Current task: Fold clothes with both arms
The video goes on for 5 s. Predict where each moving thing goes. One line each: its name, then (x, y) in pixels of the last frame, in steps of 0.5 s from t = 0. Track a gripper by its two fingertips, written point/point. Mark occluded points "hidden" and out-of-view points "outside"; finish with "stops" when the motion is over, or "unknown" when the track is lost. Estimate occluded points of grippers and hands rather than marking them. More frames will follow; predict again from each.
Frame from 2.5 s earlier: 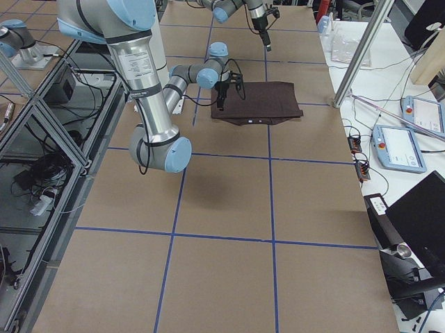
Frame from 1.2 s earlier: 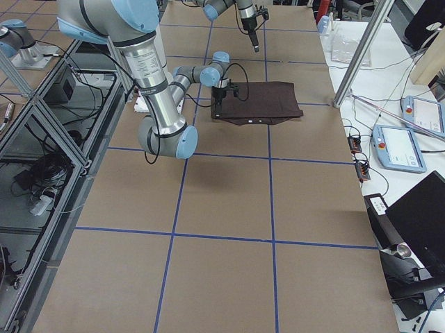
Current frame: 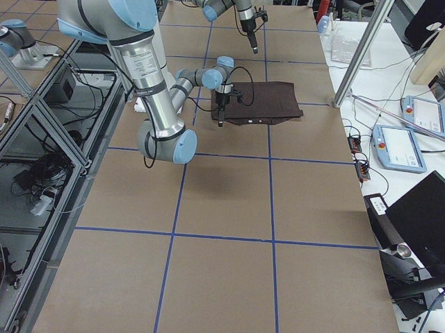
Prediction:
robot's right gripper: (220, 118)/(220, 127) (223, 113)/(224, 122) (223, 104)/(226, 115) (219, 108)/(223, 117) (219, 110)/(222, 119) stops

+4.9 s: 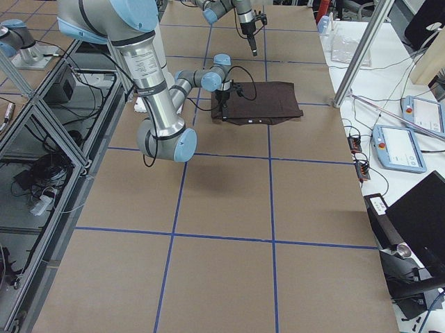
robot's right gripper: (221, 112)/(224, 121) (220, 113)/(223, 122) (222, 115)/(225, 125) (225, 112)/(227, 122) (227, 99)/(230, 111) (222, 102)/(226, 114) (222, 106)/(225, 113) (222, 110)/(223, 114) (221, 112)/(222, 115) (221, 115)/(221, 115) (220, 118)/(220, 118)

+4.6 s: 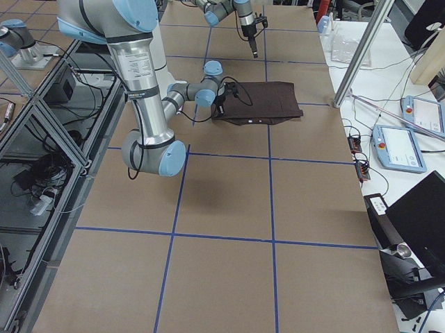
robot's left gripper: (254, 52)/(255, 58) (254, 52)/(256, 58) (254, 52)/(256, 59) (255, 53)/(256, 60) (245, 63)/(249, 68) (223, 77)/(229, 82) (210, 82)/(217, 88) (208, 82)/(215, 88) (208, 86)/(210, 88) (209, 86)/(209, 87) (211, 84)/(212, 84)
robot's right gripper: (221, 115)/(221, 115) (220, 120)/(220, 120) (219, 123)/(219, 125) (223, 115)/(224, 124) (230, 102)/(230, 116) (232, 100)/(232, 114) (232, 100)/(232, 114) (233, 100)/(233, 114) (233, 100)/(233, 114) (232, 102)/(230, 117) (224, 105)/(217, 118)

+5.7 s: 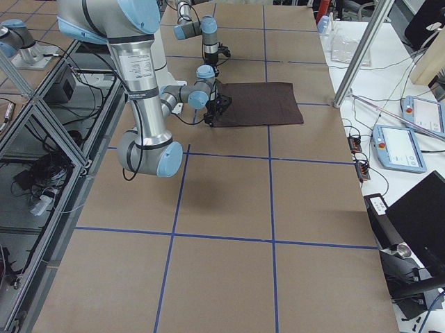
dark brown T-shirt: (255, 105) (255, 105) (255, 105) (255, 105) (255, 105) (256, 105) (256, 104) (254, 103) (250, 102) stops
robot's left gripper: (213, 82)/(214, 83) (214, 82)/(214, 82) (214, 82)/(214, 82) (213, 82)/(214, 82) (213, 82)/(213, 82) (213, 82)/(213, 82) (213, 82)/(214, 82) (213, 80)/(213, 81) (205, 75)/(205, 75) (197, 70)/(197, 70) (218, 63)/(218, 64)
robot's right gripper: (220, 115)/(212, 126) (221, 116)/(212, 127) (221, 115)/(212, 125) (221, 115)/(212, 125) (220, 116)/(212, 126) (219, 119)/(214, 124) (219, 118)/(218, 119) (220, 114)/(220, 114) (210, 106)/(210, 106) (204, 103)/(204, 104) (228, 100)/(228, 100)

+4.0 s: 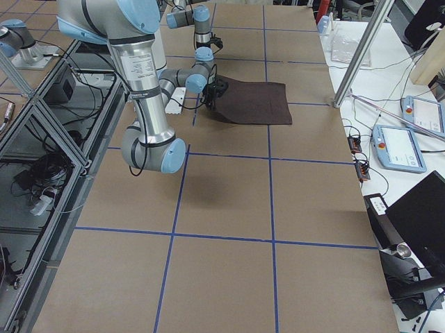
dark brown T-shirt: (250, 102) (247, 101) (248, 100) (254, 101) (259, 101) stops
robot's left gripper: (204, 75)/(204, 75) (197, 69)/(197, 70) (219, 63)/(219, 63) (257, 69)/(258, 69) (275, 67)/(279, 70) (276, 61)/(281, 66) (273, 37)/(274, 42) (265, 7)/(262, 14) outside/(252, 3) stops
robot's right gripper: (209, 106)/(209, 106) (205, 103)/(204, 104) (230, 100)/(229, 100) (260, 106)/(260, 106) (283, 108)/(278, 114) (292, 105)/(284, 117) (293, 129)/(291, 143) (273, 173)/(275, 192) (258, 189)/(259, 212) (252, 197)/(250, 220) (245, 200)/(242, 224)

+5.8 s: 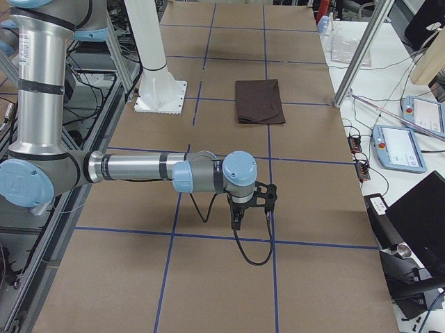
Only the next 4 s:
robot's right gripper: (243, 200)/(239, 224) (239, 201)/(234, 225) (238, 204)/(231, 227) (237, 204)/(231, 228) (238, 203)/(231, 227) (238, 203)/(232, 227) (238, 204)/(232, 228) (238, 210)/(233, 234) (238, 210)/(234, 235)

